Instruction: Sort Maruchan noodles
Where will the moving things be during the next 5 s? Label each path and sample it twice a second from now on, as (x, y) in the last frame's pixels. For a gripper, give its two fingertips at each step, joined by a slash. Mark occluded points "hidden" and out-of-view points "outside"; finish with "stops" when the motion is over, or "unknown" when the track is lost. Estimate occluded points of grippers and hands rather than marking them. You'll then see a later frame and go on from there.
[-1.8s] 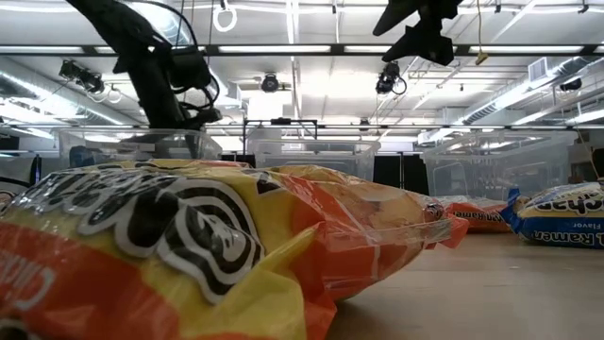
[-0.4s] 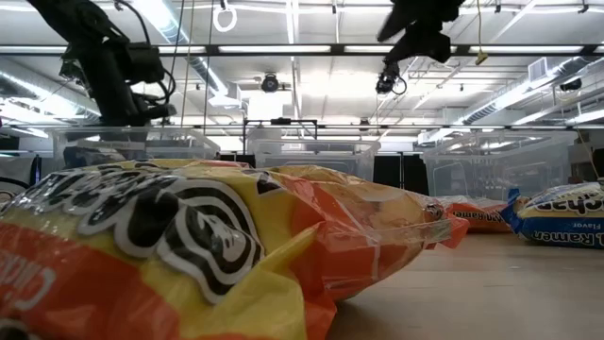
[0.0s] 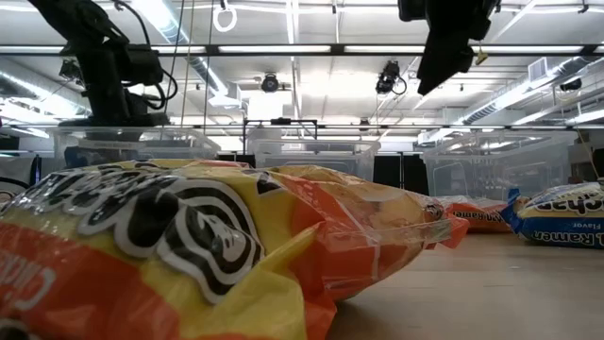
blue ramen packet: (569, 215) (569, 215) (569, 215) (569, 215) (569, 215) (569, 215) (569, 215) (569, 215) (569, 215) (569, 216) (545, 208)
robot's left gripper: (121, 168)/(132, 167) (114, 163)/(125, 164) (155, 153)/(165, 149) (174, 170)/(194, 161) (181, 180)/(182, 180) (174, 153)/(175, 153) (189, 167)/(190, 166) (199, 147)/(207, 136) (236, 52)/(239, 37) outside (292, 46)/(300, 23)
robot's right gripper: (419, 81)/(421, 95) (420, 82)/(420, 97) (448, 95)/(443, 105) (445, 95)/(443, 107) (445, 94)/(444, 105) (447, 93)/(446, 105) (445, 94)/(443, 106) (496, 112)/(471, 126) (521, 180)/(480, 184) (557, 226)/(523, 228) (498, 202)/(497, 202)

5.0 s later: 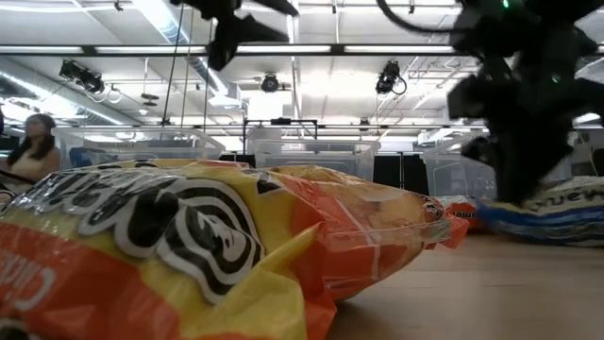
blue ramen packet: (551, 212) (463, 152) (414, 127) (407, 124) (354, 100) (247, 74) (163, 125) (146, 160) (146, 173) stops
robot's left gripper: (290, 41)/(297, 17) (347, 80)/(358, 47) (374, 105)/(391, 69) (390, 115)/(402, 90) (369, 112)/(372, 105) (246, 62)/(248, 58) (154, 113)/(158, 113) (146, 159)/(152, 159) (146, 174)/(155, 174) (167, 117)/(185, 110) (246, 45)/(244, 20)
robot's right gripper: (505, 209)/(504, 209) (409, 92)/(408, 92) (392, 98)/(392, 99) (382, 91)/(382, 92) (370, 41)/(370, 49) outside outside/(381, 8) (380, 3)/(386, 21) outside/(388, 21) outside/(386, 20) (392, 31)/(381, 50)

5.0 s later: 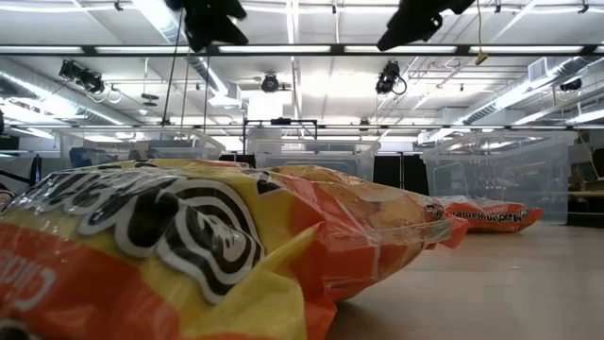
dark red ramen packet: hidden hidden hidden hidden (317, 79) (302, 67) (287, 56) (289, 55) (304, 60) (318, 88) (331, 144)
robot's left gripper: (246, 45)/(244, 20) (320, 139)/(314, 125) (315, 211)/(301, 212) (313, 204)/(312, 204) (338, 41)/(338, 40) (307, 23)/(307, 23) (303, 29)/(303, 28) (313, 32)/(312, 32) (305, 31)/(304, 25) (252, 17)/(258, 8) (242, 33)/(248, 23)
robot's right gripper: (392, 31)/(381, 50) (469, 5)/(449, 34) outside/(516, 19) outside/(505, 14) (440, 7)/(424, 11) (342, 10)/outside (318, 48)/(312, 36) (303, 72)/(299, 63) (307, 73)/(307, 72) (313, 81)/(322, 87) (324, 141)/(335, 145)

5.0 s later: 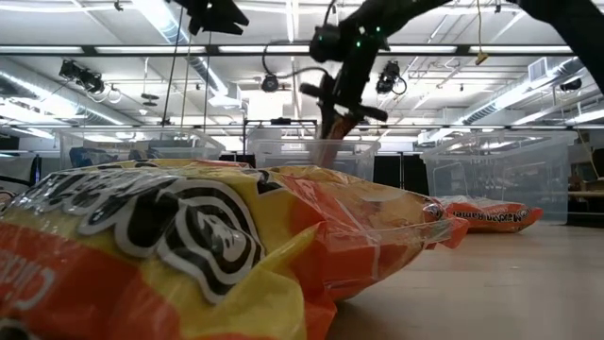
dark red ramen packet: (331, 144) (349, 157) (364, 170) (367, 175) (366, 179) (368, 181) hidden hidden hidden hidden hidden
clear plastic bin: (314, 179) (320, 179) (326, 179) stops
robot's left gripper: (242, 33)/(248, 23) (241, 46)/(247, 36) (239, 49)/(245, 38) (241, 46)/(247, 35) (240, 47)/(246, 37) (241, 45)/(247, 35) (244, 42)/(250, 31) (249, 34)/(251, 20) (240, 21)/(238, 0) outside outside
robot's right gripper: (324, 141)/(335, 145) (345, 164)/(356, 167) (352, 166)/(364, 167) (354, 173)/(369, 174) (353, 169)/(369, 170) (362, 158)/(377, 157) (319, 149)/(333, 153) (319, 126)/(332, 130) (324, 65)/(320, 71) (313, 57)/(318, 62) (297, 141)/(310, 146)

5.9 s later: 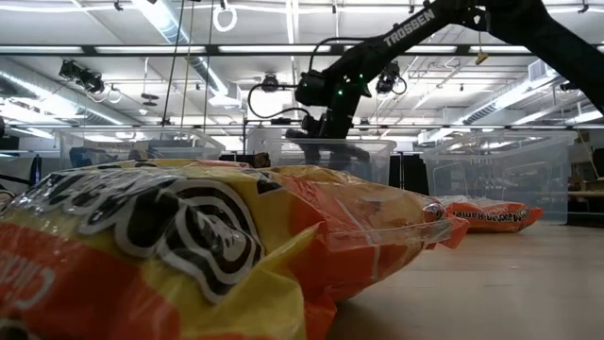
dark red ramen packet: hidden hidden hidden hidden hidden hidden hidden hidden (329, 138) (328, 97) (328, 77)
robot's left gripper: (202, 1)/outside outside outside outside outside outside outside outside outside (273, 20)/(263, 28) (308, 43)/(297, 60)
robot's right gripper: (308, 181)/(324, 184) (314, 196)/(328, 199) (327, 200)/(338, 201) (320, 185)/(321, 186) (302, 176)/(312, 180) (316, 197)/(329, 202) (322, 208)/(328, 209) (319, 193)/(319, 193) (322, 121)/(322, 121) (324, 75)/(324, 75) (321, 61)/(321, 61)

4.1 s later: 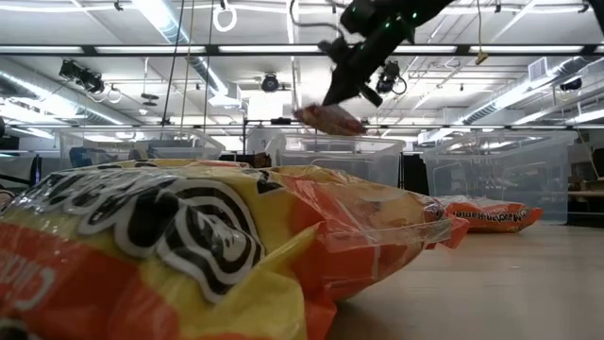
dark red ramen packet: (330, 120) (328, 91) (328, 75) (329, 66) (318, 78) (312, 116) (300, 152) (288, 163) (284, 168) stops
clear plastic bin: (336, 178) (336, 178) (336, 178) (336, 178) (336, 178) (336, 178) (330, 178) (325, 178) (319, 176) stops
robot's left gripper: outside (288, 22)/(280, 33) (310, 40)/(299, 60) (312, 53)/(303, 70) (310, 52)/(305, 62) (303, 108)/(296, 115) (295, 155)/(285, 158) (294, 153)/(283, 156) (286, 166)/(274, 168) (290, 164)/(279, 167) (287, 156)/(276, 159)
robot's right gripper: (322, 106)/(322, 106) (323, 71)/(323, 71) (320, 60)/(320, 60) (314, 52)/(314, 52) (325, 64)/(332, 76) (345, 50)/(355, 66) (348, 53)/(358, 68) (352, 56)/(362, 71) (354, 54)/(363, 70) (354, 54)/(363, 70) (370, 70)/(382, 87)

